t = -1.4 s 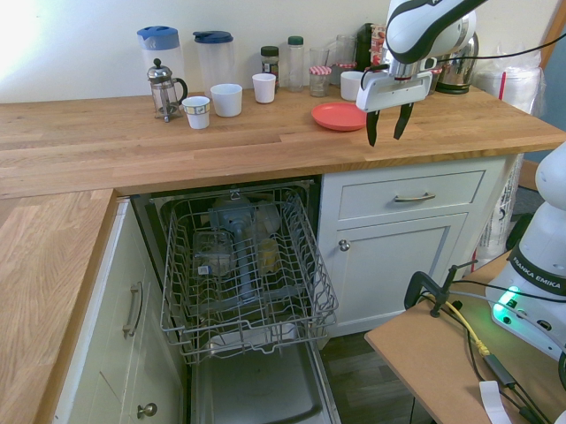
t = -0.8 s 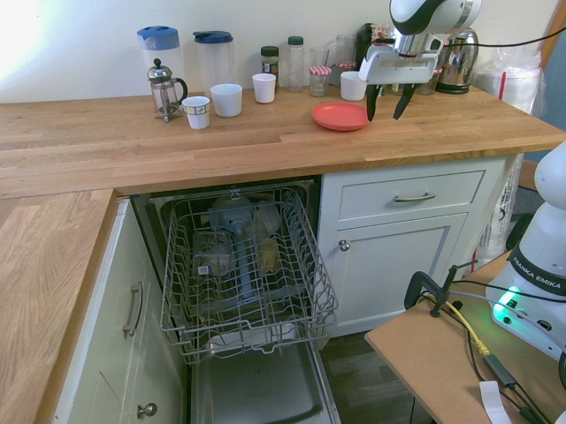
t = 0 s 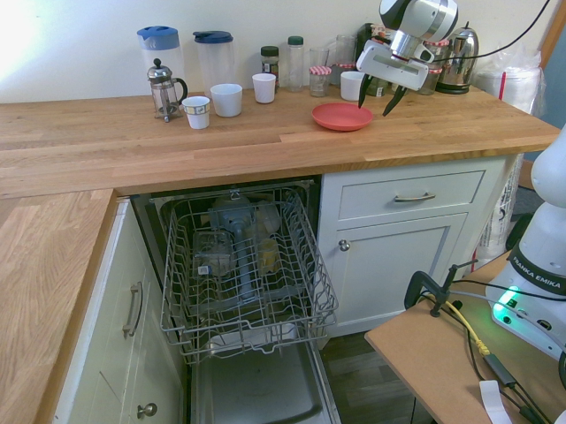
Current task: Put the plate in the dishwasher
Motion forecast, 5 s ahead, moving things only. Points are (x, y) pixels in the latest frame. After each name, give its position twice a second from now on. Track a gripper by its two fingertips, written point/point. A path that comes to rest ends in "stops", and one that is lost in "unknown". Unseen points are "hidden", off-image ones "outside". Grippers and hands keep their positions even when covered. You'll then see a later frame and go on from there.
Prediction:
red plate: (341, 116) (341, 116) (341, 116) (338, 116) (333, 116) (323, 101) (310, 80) (280, 85) (258, 99) (223, 105) (200, 134)
robot gripper: (359, 108)/(384, 116) (354, 108)/(376, 119) (349, 109)/(370, 120) (350, 112)/(365, 119) (353, 117)/(360, 119) (346, 100)/(350, 100) (335, 75)/(338, 75) (302, 68)/(304, 66) (277, 76)/(278, 72) (232, 76)/(233, 73) (200, 109)/(200, 105)

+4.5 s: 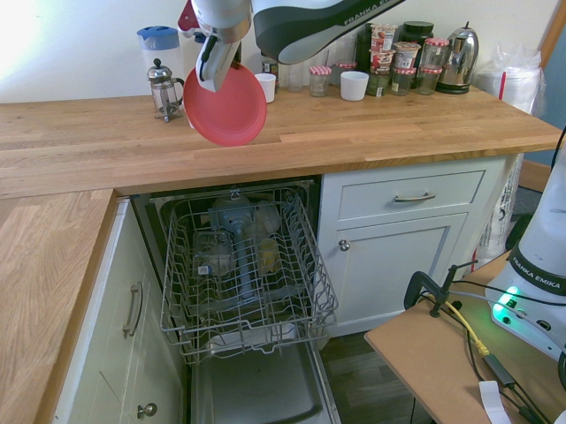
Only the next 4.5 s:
red plate: (225, 103) (200, 132) (199, 154) (209, 203) (212, 233) (212, 250) (211, 265) (212, 273) (216, 278) (219, 282)
robot gripper: (234, 74)/(235, 71) (200, 108)/(200, 103) (200, 130)/(200, 125) (208, 184)/(208, 179) (209, 216)/(209, 211) (206, 236)/(206, 231) (201, 254)/(201, 249) (200, 265)/(199, 255) (200, 272)/(198, 254) (201, 279)/(197, 253)

